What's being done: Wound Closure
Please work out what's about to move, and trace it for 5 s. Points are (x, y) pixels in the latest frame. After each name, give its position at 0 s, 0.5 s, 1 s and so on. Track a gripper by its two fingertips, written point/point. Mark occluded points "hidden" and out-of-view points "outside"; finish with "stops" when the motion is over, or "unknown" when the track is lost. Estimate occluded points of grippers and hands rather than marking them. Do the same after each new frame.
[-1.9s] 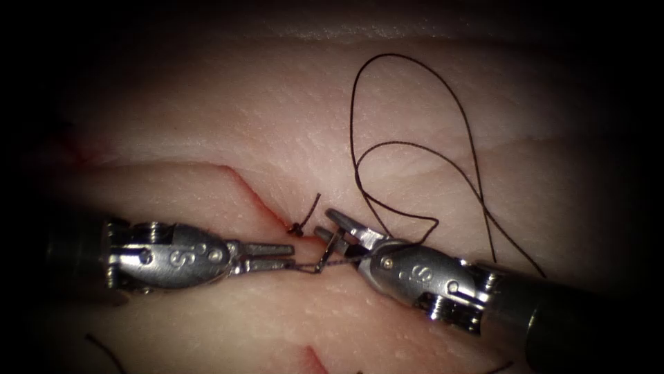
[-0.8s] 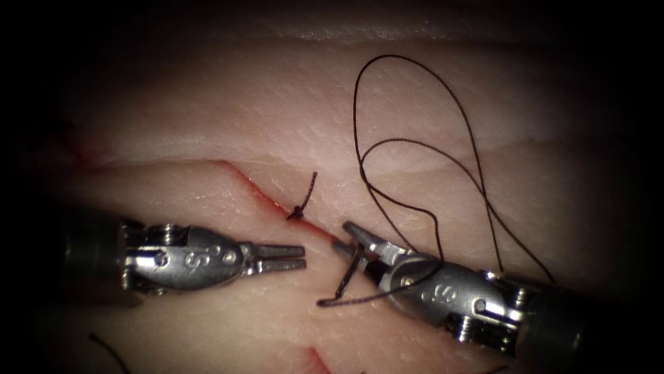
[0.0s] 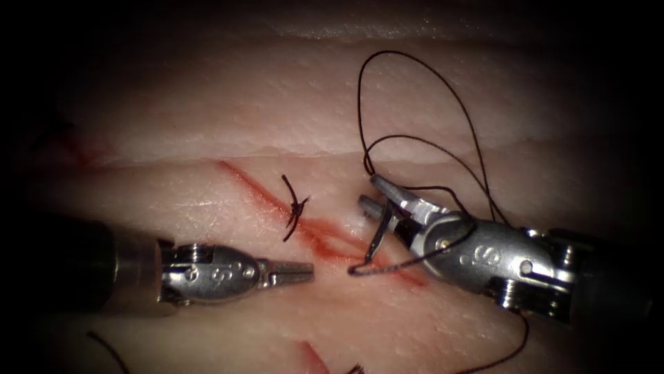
curved metal suture needle: (381, 228) (390, 218) (392, 203) (392, 181) (391, 188) (392, 176) (404, 151) (405, 146) (409, 137) stops
long black suture thread: (436, 194) (443, 194) (445, 193) (451, 191) (448, 191) (454, 190) (465, 171) stops
pink skin with incision: (327, 231) (329, 230) (327, 230) (327, 230) (333, 225) (329, 228) (328, 229) (332, 223) (336, 219) stops
left gripper: (313, 267)/(313, 277) (309, 268)/(310, 278) (306, 270)/(306, 280) (303, 271)/(303, 281) (301, 271)/(301, 282) (297, 273)/(297, 284) stops
right gripper: (372, 179)/(361, 201) (381, 166)/(369, 188) (381, 163)/(369, 185) (382, 151)/(370, 173) (390, 143)/(378, 165) (387, 144)/(373, 165) (389, 126)/(381, 141) (395, 110)/(386, 129) (406, 98)/(395, 117) (409, 94)/(398, 112) (410, 91)/(398, 110)

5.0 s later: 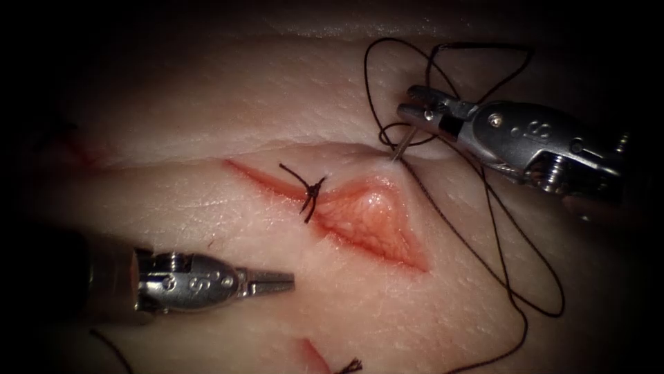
curved metal suture needle: (409, 135) (402, 124) (383, 133) (355, 181) (352, 222) (358, 215) (348, 234) (333, 263) (331, 268) (339, 256) (340, 260)
long black suture thread: (464, 171) (462, 168) (456, 166) (448, 166) (435, 169) (448, 167) (448, 169) (442, 172) stops
pink skin with incision: (338, 217) (332, 219) (325, 224) (321, 230) (325, 226) (327, 224) (325, 226) (321, 230) (322, 229) (326, 225) (330, 221)
left gripper: (294, 277)/(294, 288) (292, 277)/(292, 288) (291, 278)/(291, 290) (290, 279)/(290, 291) (290, 279)/(290, 291) (290, 280)/(290, 291) (289, 281)/(289, 292) (288, 282)/(288, 293) (298, 279)/(294, 304) (315, 273)/(305, 320) (324, 281)/(310, 339)
right gripper: (410, 91)/(398, 110) (393, 88)/(385, 102) (366, 101)/(361, 111) (334, 146)/(330, 157) (329, 157)/(317, 179) (375, 115)/(345, 153) (368, 140)/(341, 175) (345, 185)/(326, 211) (348, 194)/(332, 220) (367, 180)/(352, 211) (387, 173)/(371, 210)

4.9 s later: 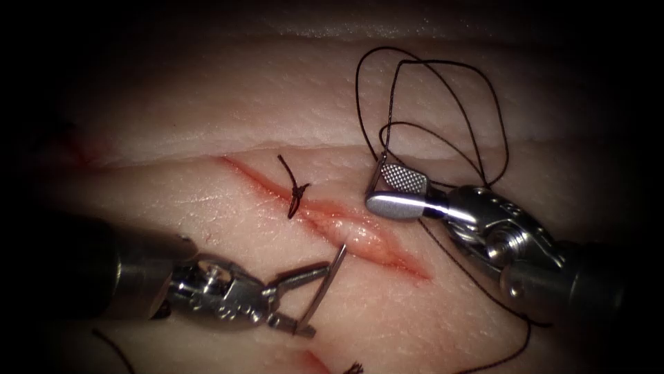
curved metal suture needle: (344, 247) (322, 310) (302, 348) (328, 261) (345, 195) (347, 213) (337, 222) (334, 225) (337, 225) (351, 226) (375, 228)
long black suture thread: (443, 167) (438, 186) (436, 207) (432, 188) (428, 175) (427, 176) (425, 176) (424, 176) (424, 177) (426, 176) (429, 174)
left gripper: (329, 268)/(313, 333) (307, 331)/(297, 359) (265, 373)/(258, 373) (296, 308)/(294, 326) (319, 262)/(319, 292) (334, 280)/(334, 304) (334, 292)/(334, 313) (336, 295)/(336, 316) (338, 295)/(338, 317) (328, 285)/(328, 305) (311, 267)/(310, 283)
right gripper: (383, 169)/(367, 204) (404, 188)/(387, 236) (406, 210)/(389, 269) (397, 231)/(380, 283) (402, 234)/(387, 275) (382, 194)/(372, 212) (339, 196)/(330, 208) (314, 202)/(305, 214) (310, 201)/(300, 213) (329, 190)/(320, 203) (359, 176)/(352, 190)

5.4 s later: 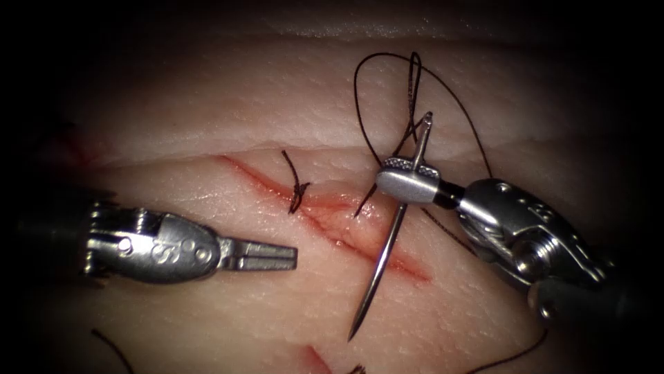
curved metal suture needle: (394, 230) (392, 235) (391, 244) (380, 230) (368, 222) (355, 223) (349, 222) (353, 218) (355, 214) (356, 211) (355, 209)
left gripper: (297, 252)/(296, 265) (341, 263)/(338, 274) (351, 228)/(348, 236) (340, 237)/(334, 251) (332, 242)/(325, 261) (330, 242)/(322, 264) (326, 237)/(317, 268) (322, 234)/(311, 276) (322, 270)/(318, 293) (314, 280)/(312, 298) (311, 280)/(310, 296)
right gripper: (384, 164)/(378, 180) (385, 165)/(378, 182) (387, 173)/(379, 190) (379, 155)/(369, 173) (368, 146)/(357, 166) (353, 154)/(341, 174) (348, 158)/(335, 177) (356, 155)/(344, 174) (358, 151)/(346, 169) (358, 145)/(347, 161) (358, 139)/(348, 154)

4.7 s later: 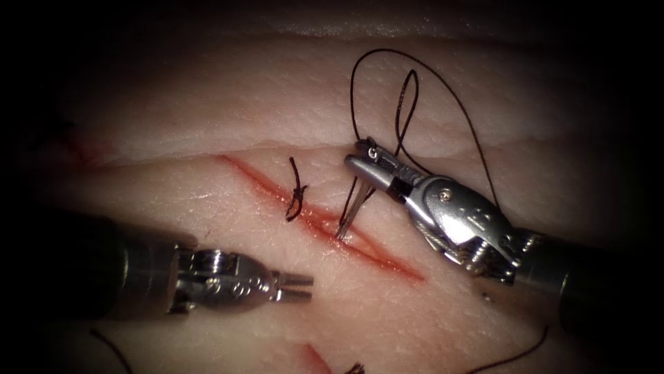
curved metal suture needle: (356, 210) (354, 208) (351, 207) (348, 207) (344, 207) (342, 222) (333, 240) (319, 260) (329, 253) (342, 238) (350, 230)
long black suture thread: (420, 172) (421, 169) (420, 168) (419, 165) (418, 162) (415, 172) (408, 173) (398, 167) (399, 162) stops
pink skin with incision: (325, 221) (325, 223) (325, 226) (325, 230) (325, 233) (324, 242) (323, 242) (323, 238) (327, 227) stops
left gripper: (313, 280)/(311, 297) (310, 279)/(309, 295) (309, 282)/(308, 297) (309, 285)/(308, 299) (309, 288)/(308, 301) (305, 294)/(304, 306) (304, 293)/(303, 305) (306, 288)/(304, 300) (282, 278)/(279, 297) (311, 262)/(300, 309) (337, 279)/(328, 309)
right gripper: (357, 144)/(347, 160) (359, 136)/(349, 151) (354, 138)/(345, 151) (346, 143)/(339, 154) (337, 152)/(333, 160) (331, 178)/(328, 185) (317, 206)/(314, 213) (298, 234)/(295, 241) (321, 195)/(320, 203) (375, 184)/(378, 190) (390, 185)/(395, 188)

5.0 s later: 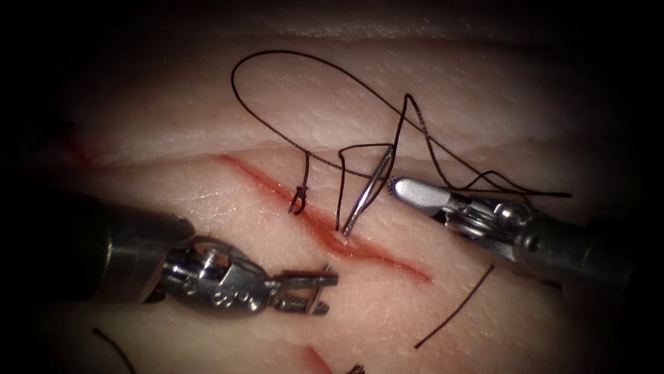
curved metal suture needle: (350, 230) (341, 252) (287, 342) (267, 364) (250, 332) (230, 327) (208, 332) (187, 338) (172, 327) (157, 317) hidden
long black suture thread: (398, 161) (385, 158) (395, 167) (397, 171) (397, 171) (395, 173) (394, 175) (392, 177) (388, 184) (384, 191) (371, 185)
left gripper: (337, 279)/(328, 309) (334, 294)/(328, 316) (287, 355)/(279, 364) (227, 373)/(218, 373) (192, 373)/(185, 373) (172, 373)/(165, 373) (155, 373)/(147, 373) (137, 373)/(130, 373) outside outside outside
right gripper: (390, 185)/(395, 188) (386, 192)/(391, 199) (385, 193)/(389, 200) (397, 203)/(402, 213) (360, 252)/(356, 299) (342, 256)/(334, 303) (332, 247)/(323, 283) (322, 238)/(311, 262) (291, 289)/(282, 308) (260, 341)/(253, 354) (274, 325)/(259, 369)

